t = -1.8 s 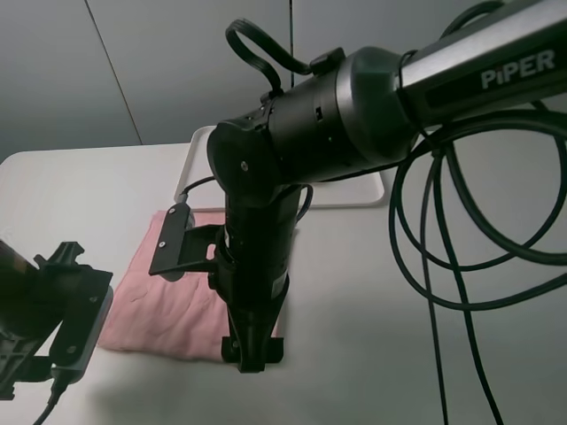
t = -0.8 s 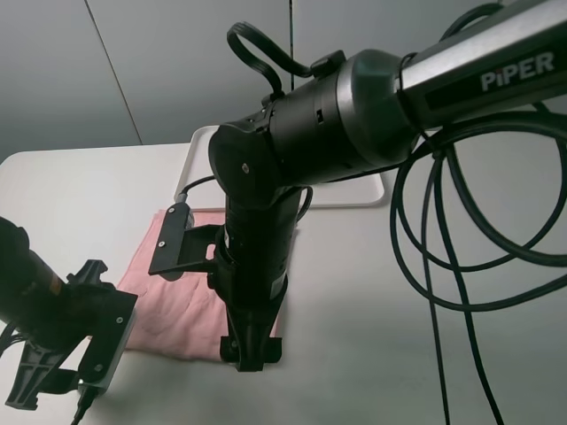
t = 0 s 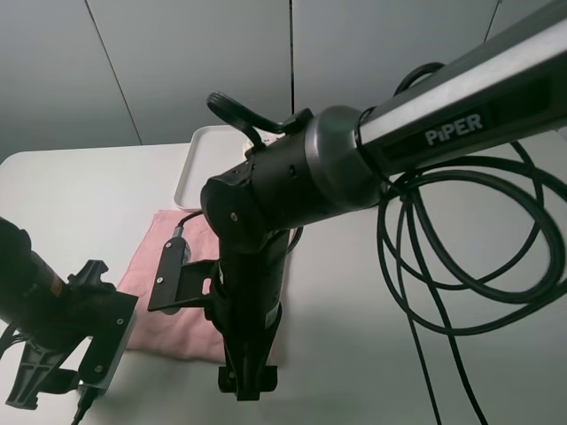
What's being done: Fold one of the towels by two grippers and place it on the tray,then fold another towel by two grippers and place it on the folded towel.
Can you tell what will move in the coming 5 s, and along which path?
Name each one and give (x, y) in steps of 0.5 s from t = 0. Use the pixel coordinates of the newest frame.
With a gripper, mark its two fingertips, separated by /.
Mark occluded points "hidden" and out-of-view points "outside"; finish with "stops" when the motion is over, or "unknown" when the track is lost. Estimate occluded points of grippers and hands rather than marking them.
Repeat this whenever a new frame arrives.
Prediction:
pink towel: (206, 286) (206, 287) (212, 294) (215, 298) (215, 298) (215, 296) (214, 291) (214, 288) (216, 286) (218, 284) (221, 277)
left gripper: (83, 381)/(113, 318) (83, 381)/(113, 318) (86, 378)/(115, 315) (87, 376)/(116, 314) (88, 376)/(116, 314) (89, 376)/(116, 315) (90, 375)/(116, 316) (94, 367)/(117, 315) (105, 346)/(120, 311) (115, 326)/(123, 306) (125, 298)/(128, 290)
right gripper: (253, 333)/(248, 390) (260, 337)/(261, 388) (263, 351)/(262, 404) (259, 361)/(253, 416) (253, 368)/(242, 422) (255, 364)/(246, 409) (261, 354)/(257, 384) (264, 346)/(263, 365) (262, 342)/(261, 358) (259, 339)/(258, 351) (262, 323)/(262, 332)

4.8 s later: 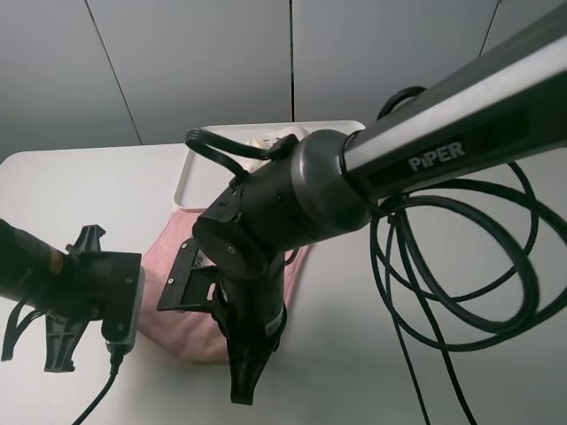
pink towel: (219, 282) (225, 264) (230, 249) (236, 239) (240, 233) (240, 237) (240, 240) (240, 240) (240, 240) (238, 243) (234, 248)
left gripper: (122, 312)/(125, 304) (132, 268)/(133, 262) (145, 237)/(145, 230) (164, 227)/(163, 219) (176, 219)/(175, 211) (172, 222)/(178, 212) (153, 231)/(177, 220) (131, 241)/(174, 240) (122, 248)/(172, 250) (121, 253)/(169, 256) (117, 261)/(163, 264)
right gripper: (258, 336)/(257, 346) (272, 295)/(274, 302) (285, 257)/(289, 261) (292, 227)/(297, 230) (293, 213)/(299, 215) (290, 221)/(313, 213) (285, 232)/(337, 207) (281, 242)/(339, 216) (282, 248)/(341, 220) (289, 242)/(349, 217) (296, 237)/(356, 218)

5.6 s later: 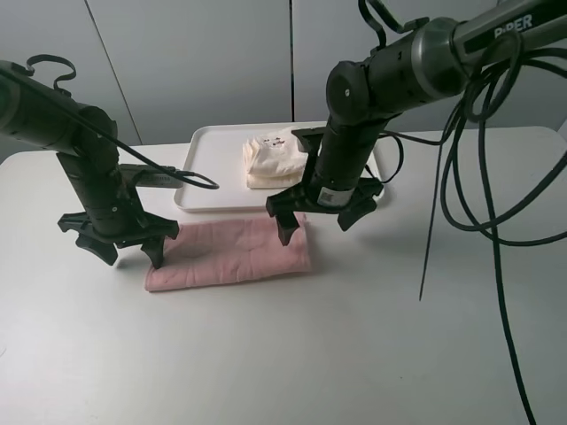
pink towel: (230, 252) (230, 253) (230, 253) (230, 254) (229, 254) (228, 253) (224, 250) (209, 251) (197, 255) (192, 256) (190, 257)
right gripper: (285, 245)/(344, 231) (284, 251)/(340, 238) (283, 256)/(334, 244) (283, 258)/(319, 248) (284, 259)/(305, 252) (284, 257)/(292, 251) (275, 241)/(284, 235) (241, 233)/(250, 227) (208, 240)/(218, 236) (192, 239)/(204, 237) (188, 238)/(200, 236)

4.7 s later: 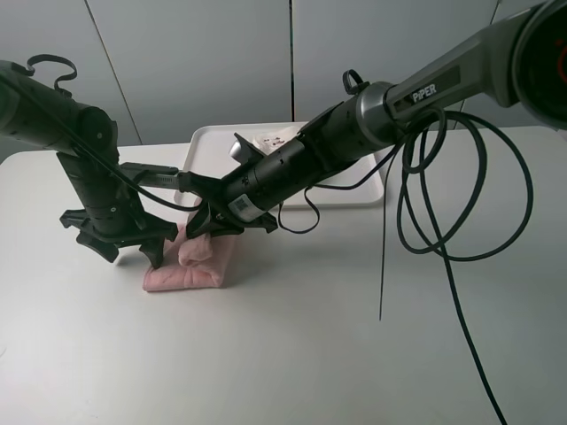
pink towel: (191, 256) (188, 257) (184, 258) (182, 254) (177, 252) (176, 255) (176, 252) (176, 251) (174, 253) (174, 254) (167, 214)
left gripper: (112, 262)/(158, 268) (107, 261)/(152, 269) (90, 249)/(137, 263) (79, 229)/(127, 244) (70, 215)/(119, 230) (65, 201)/(115, 218) (67, 202)/(117, 219) (70, 201)/(119, 217) (71, 200)/(120, 216) (69, 202)/(118, 219) (70, 206)/(119, 223)
right gripper: (188, 237)/(200, 236) (188, 238)/(200, 236) (185, 235)/(197, 235) (174, 227)/(189, 232) (154, 230)/(176, 238) (142, 235)/(177, 246) (181, 228)/(219, 239) (188, 235)/(227, 248) (188, 252)/(212, 256) (193, 252)/(206, 252) (179, 205)/(191, 203)

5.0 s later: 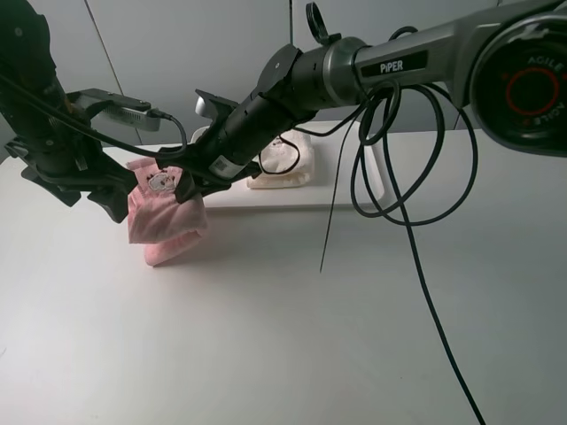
pink towel: (167, 210) (198, 122) (220, 116) (239, 126) (257, 136) (270, 143) stops
left gripper: (70, 206)/(119, 223) (71, 204)/(120, 220) (71, 204)/(119, 221) (69, 205)/(118, 222) (68, 206)/(116, 222) (54, 192)/(106, 209) (21, 152)/(81, 172) outside outside outside outside
right gripper: (178, 201)/(190, 198) (209, 116)/(220, 116) (231, 110)/(243, 111) (242, 116)/(266, 122) (253, 122)/(289, 133) (275, 112)/(323, 123) (329, 77)/(389, 74) (404, 101)/(473, 96) (498, 163)/(554, 166) outside outside

